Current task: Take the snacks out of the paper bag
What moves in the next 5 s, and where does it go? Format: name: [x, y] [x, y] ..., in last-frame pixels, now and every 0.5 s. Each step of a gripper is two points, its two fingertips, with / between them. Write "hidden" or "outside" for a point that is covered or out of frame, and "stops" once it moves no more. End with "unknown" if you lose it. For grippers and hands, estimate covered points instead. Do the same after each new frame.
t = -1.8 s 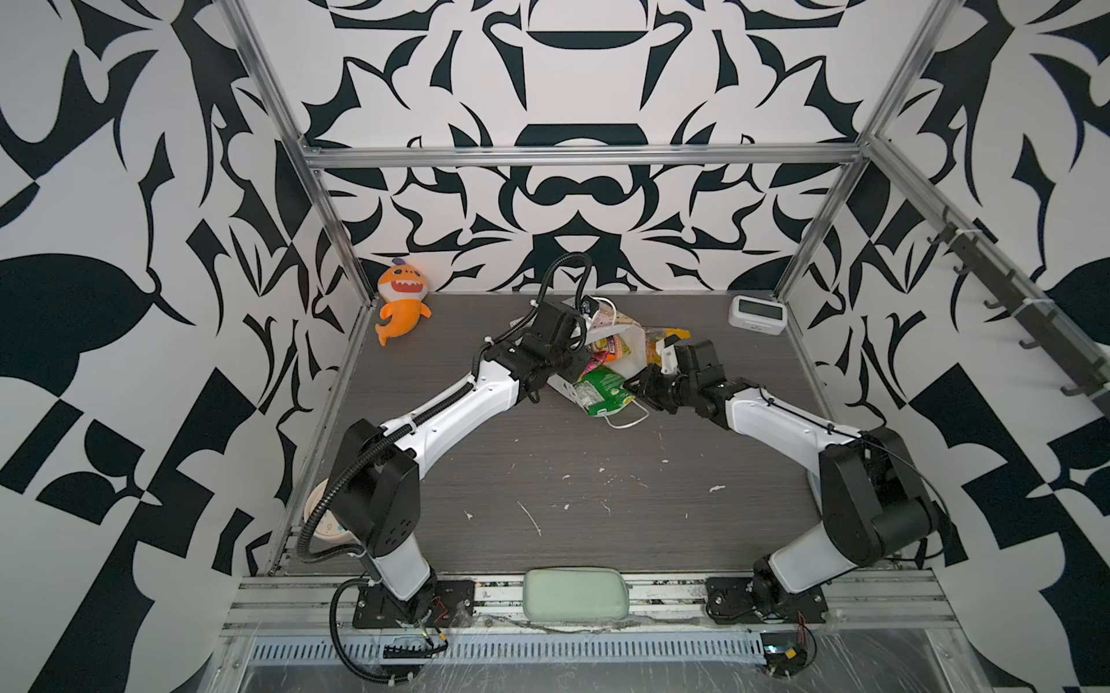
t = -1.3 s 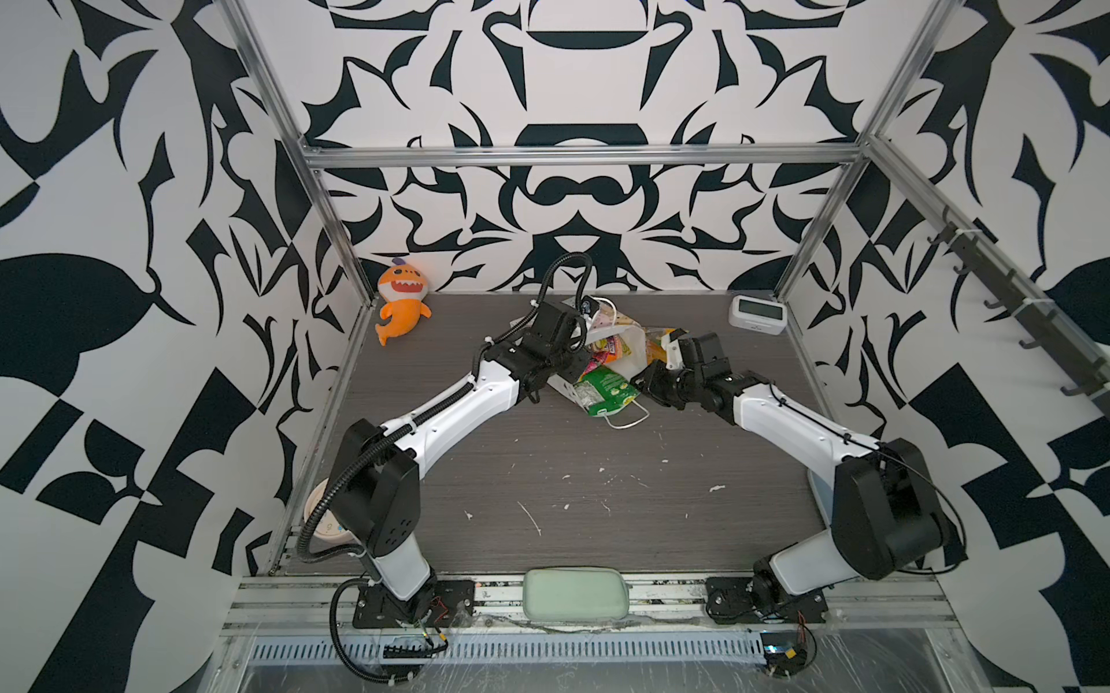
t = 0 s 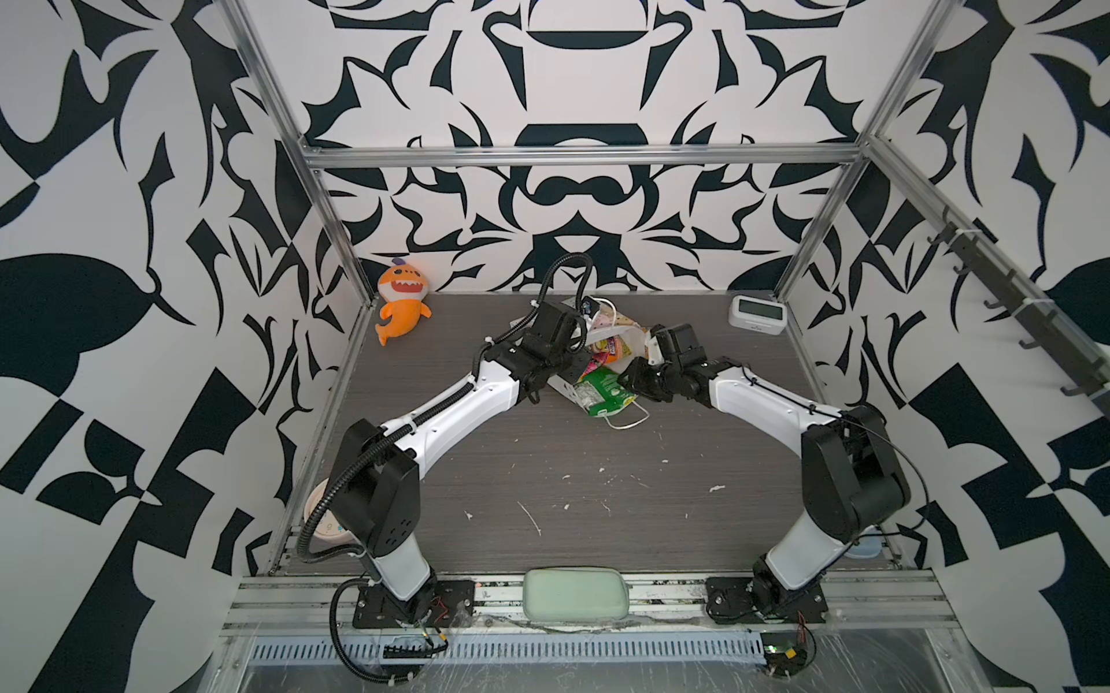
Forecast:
robot's left gripper: [576, 346]/[577, 347] [575, 346]/[576, 347] [572, 348]/[573, 349] [574, 347]/[575, 348] [594, 373]/[595, 374] [591, 368]/[592, 369] [587, 368]/[587, 369] [582, 366]/[598, 380] [583, 359]/[606, 380] [597, 362]/[598, 362] [597, 361]/[598, 362]
robot's right gripper: [618, 381]/[629, 385] [615, 378]/[631, 381] [600, 384]/[604, 386] [602, 378]/[611, 382] [619, 413]/[629, 417] [612, 401]/[620, 406] [623, 385]/[632, 393] [662, 380]/[670, 389] [650, 385]/[658, 393] [635, 391]/[643, 399] [593, 373]/[601, 381]

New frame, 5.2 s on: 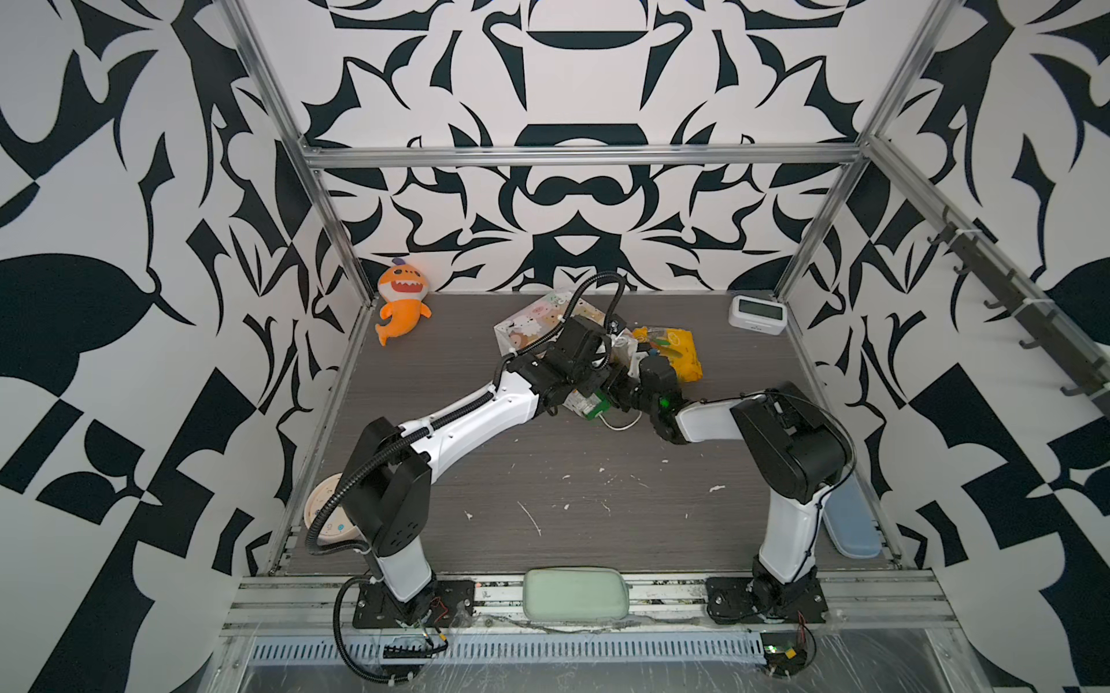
green and orange snack bag: hidden hidden hidden hidden [593, 372] [619, 376] [676, 374] [694, 409] [725, 414] [746, 395] [734, 366]
robot's left gripper: [595, 358]/[595, 358] [589, 356]/[589, 356] [589, 356]/[589, 356] [585, 352]/[585, 353] [563, 343]/[564, 344] [555, 339]/[555, 340] [555, 340]/[556, 341] [566, 349]/[566, 350] stops
robot's right gripper: [586, 372]/[593, 380] [586, 368]/[594, 379] [574, 366]/[579, 373] [578, 366]/[578, 366] [604, 373]/[604, 373] [640, 370]/[640, 370] [697, 365]/[697, 365] [715, 417]/[715, 417] [747, 431]/[747, 431] [766, 408]/[766, 408] [746, 381]/[746, 381]

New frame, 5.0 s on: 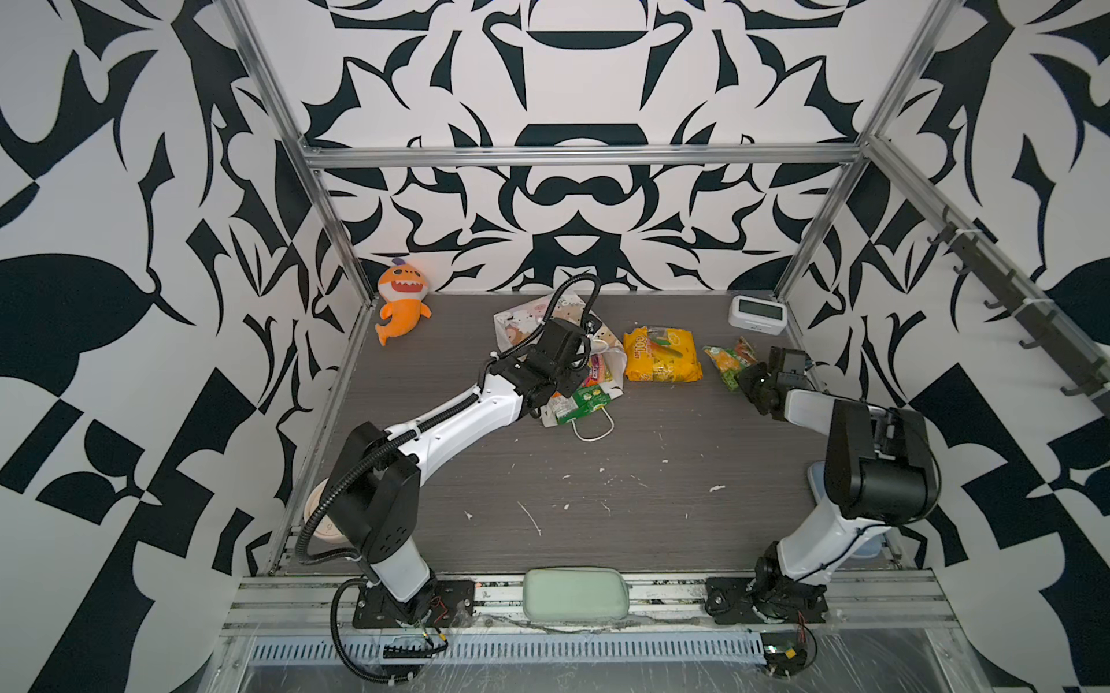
robot's left gripper: [569, 357]/[569, 358] [570, 355]/[587, 372] [570, 347]/[599, 380] [564, 339]/[582, 362] [568, 341]/[571, 344] [568, 335]/[569, 336] [567, 338]/[568, 339] [567, 338]/[568, 338] [567, 338]/[568, 339] [564, 335]/[565, 335] [554, 325]/[555, 325]
robot's right gripper: [746, 381]/[746, 381] [729, 362]/[734, 370] [745, 346]/[752, 355] [745, 352]/[751, 360] [683, 378]/[690, 384] [607, 407]/[614, 411] [587, 394]/[593, 401] [580, 386]/[587, 395] [579, 379]/[580, 381] [583, 371]/[583, 371] [599, 376]/[599, 376]

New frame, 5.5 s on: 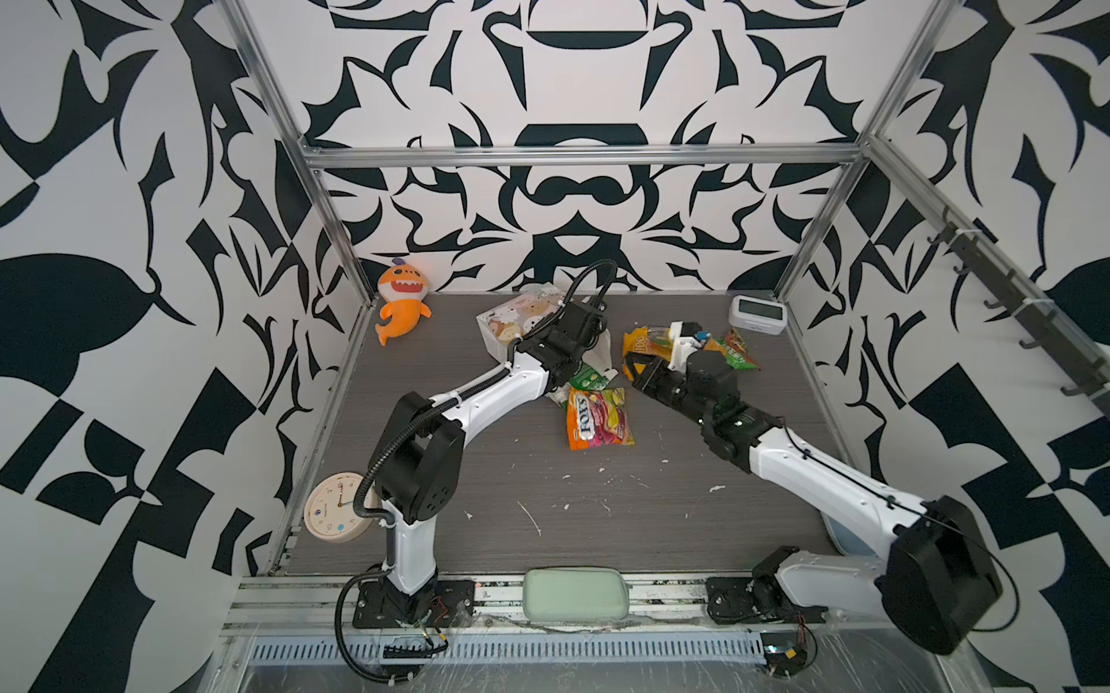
Fox's candy bag: [598, 419] [605, 429] [611, 438] [609, 440] [657, 428] [696, 423] [705, 424] [710, 419] [721, 416] [738, 415] [742, 409]
robot's right gripper: [627, 361]/[627, 361] [634, 389]/[650, 397] [635, 428]/[651, 435] [626, 420]/[626, 420] [668, 404]/[668, 404] [726, 395]/[730, 395] [699, 397]/[740, 408] [688, 429]/[717, 434] [703, 421]/[731, 425] [728, 424]/[753, 425] [727, 418]/[752, 422]

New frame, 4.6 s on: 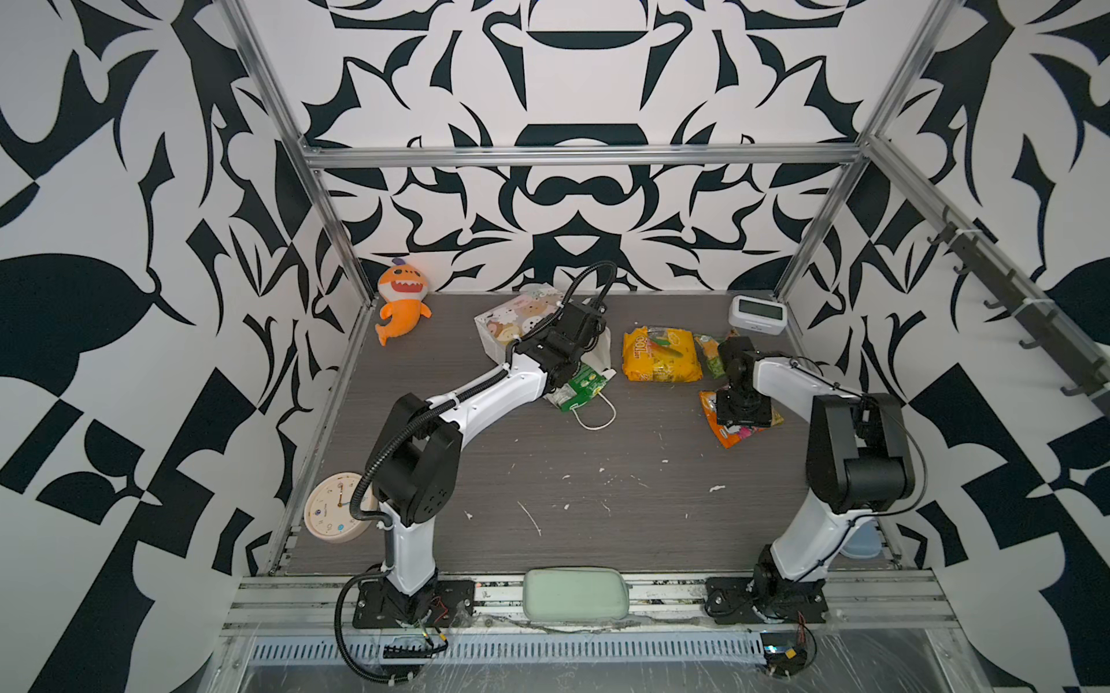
robot's right gripper: [729, 423]/[755, 425] [724, 415]/[748, 420] [698, 371]/[715, 379] [585, 400]/[597, 408] [575, 393]/[586, 404] [575, 399]/[587, 410] [575, 398]/[586, 410] [581, 395]/[585, 400] [582, 398]/[582, 398] [579, 388]/[579, 388] [571, 386]/[576, 391]

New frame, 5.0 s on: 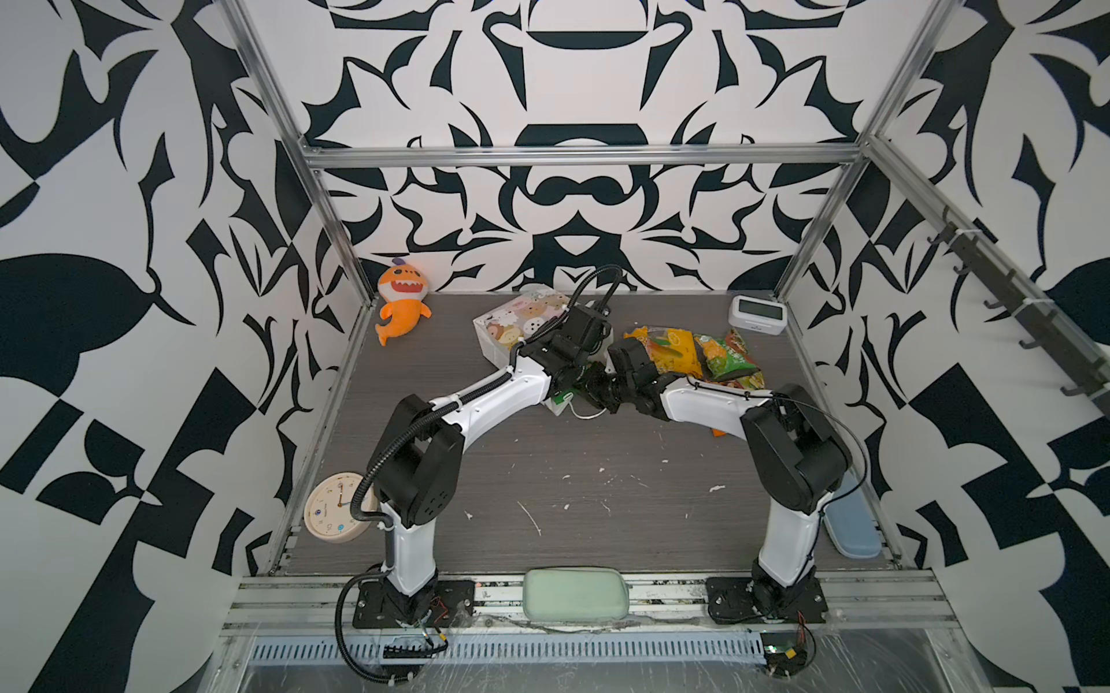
green snack packet: [572, 386] [574, 388] [576, 388] [576, 386] hidden [591, 395] [589, 396] [588, 394] [586, 383] [630, 378] [678, 395]
robot's right gripper: [571, 386]/[576, 391] [573, 388]/[577, 392] [573, 392]/[579, 396] [576, 388]/[579, 390] [578, 371]/[578, 371] [620, 360]/[620, 360] [612, 394]/[630, 404] [597, 395]/[611, 403] [598, 377]/[598, 377] [619, 371]/[619, 371] [694, 380]/[694, 380]

